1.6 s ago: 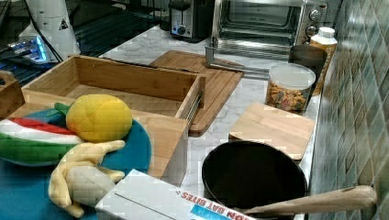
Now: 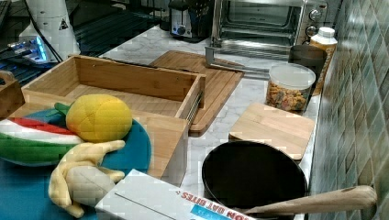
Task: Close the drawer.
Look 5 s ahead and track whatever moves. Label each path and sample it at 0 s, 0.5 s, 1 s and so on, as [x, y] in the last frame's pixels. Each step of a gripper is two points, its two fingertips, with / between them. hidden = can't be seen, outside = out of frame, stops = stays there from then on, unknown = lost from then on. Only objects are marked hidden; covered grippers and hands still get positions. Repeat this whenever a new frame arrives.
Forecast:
wooden drawer with black handle: [118, 95] [118, 95] [118, 95] [118, 95] [118, 95] [117, 96] [114, 100] [110, 105] [98, 119] [85, 134] [82, 139]
black robot gripper: [196, 27]/[199, 26] [192, 40]/[196, 39] [186, 51]/[189, 50] [176, 57]/[179, 56] [165, 64]/[169, 62] [156, 69]/[159, 68] [149, 73]/[152, 72] [141, 79]/[144, 77] [127, 90]/[131, 89] [113, 102]/[117, 100] [110, 105]/[114, 104]

